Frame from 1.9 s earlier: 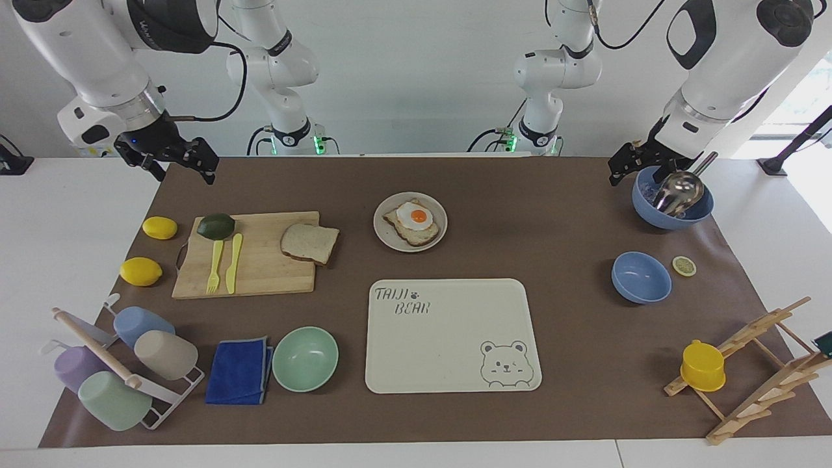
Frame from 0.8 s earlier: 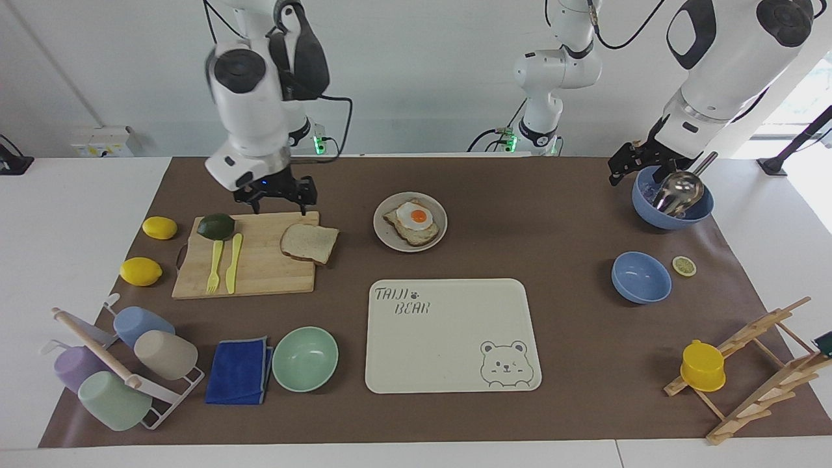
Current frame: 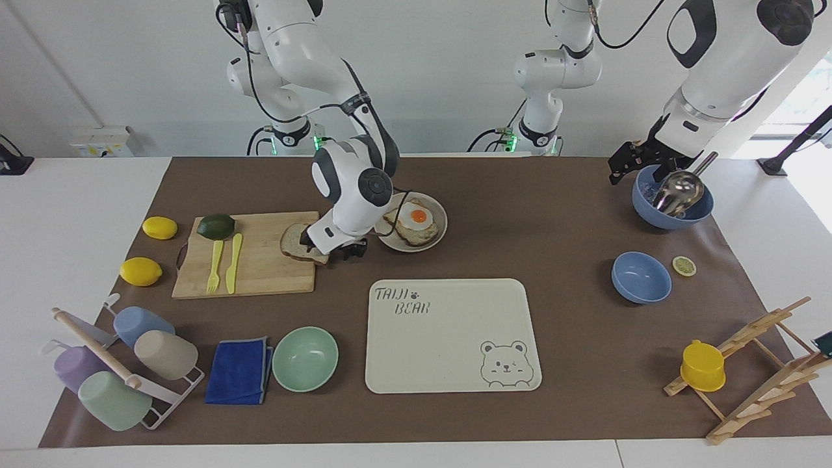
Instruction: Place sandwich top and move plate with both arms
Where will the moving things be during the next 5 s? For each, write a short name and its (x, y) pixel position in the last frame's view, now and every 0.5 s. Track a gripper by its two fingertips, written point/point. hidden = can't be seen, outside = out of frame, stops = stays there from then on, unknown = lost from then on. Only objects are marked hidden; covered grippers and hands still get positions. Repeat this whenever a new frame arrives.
plain bread slice: (308, 243) (304, 242) (320, 235) (377, 220) (405, 215) (408, 220) stops
robot's left gripper: (616, 180)/(657, 177) (616, 180)/(657, 177) (616, 180)/(657, 177) (616, 180)/(657, 177) (617, 180)/(658, 177) (617, 180)/(658, 177) (598, 188)/(638, 182) (493, 211)/(527, 210) (451, 211)/(479, 213) (442, 218)/(463, 219) (437, 221)/(454, 222)
robot's right gripper: (308, 249)/(342, 257) (310, 242)/(331, 247) (324, 237)/(327, 238) (405, 201)/(408, 201) (423, 207)/(427, 207) (394, 217)/(429, 219) (243, 210)/(287, 218) (178, 180)/(225, 182) (180, 183)/(225, 184) (169, 185)/(215, 187) (167, 185)/(213, 186)

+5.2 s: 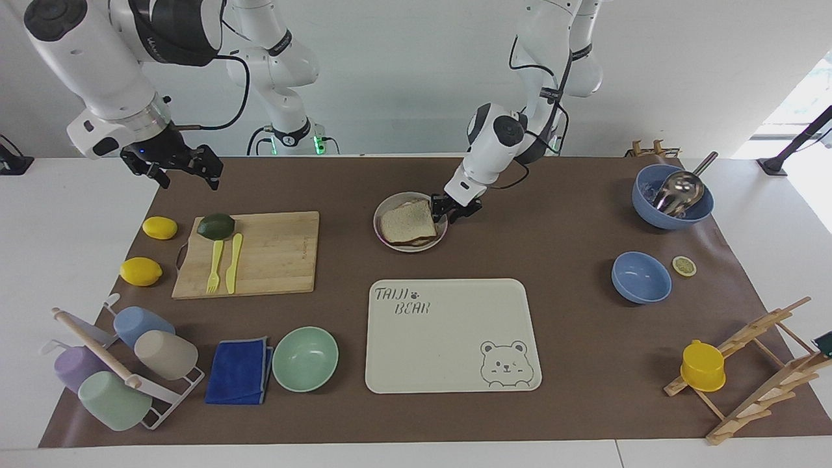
plain bread slice: (408, 222) (407, 223) (415, 236) (443, 265) (454, 301) (447, 308) (450, 315) stops
round beige plate: (411, 222) (408, 223) (416, 232) (442, 260) (453, 295) (449, 302) (450, 310) stops
bread slice with fried egg: (412, 222) (410, 224) (418, 234) (444, 262) (453, 297) (449, 304) (450, 311) stops
robot's left gripper: (437, 221)/(451, 222) (443, 222)/(445, 222) (451, 227)/(452, 227) (483, 248)/(484, 248) (495, 292)/(496, 292) (489, 296)/(490, 296) (491, 304)/(492, 304) (488, 307)/(498, 307) (533, 285)/(563, 281) (592, 213)/(630, 209) (596, 186)/(635, 185)

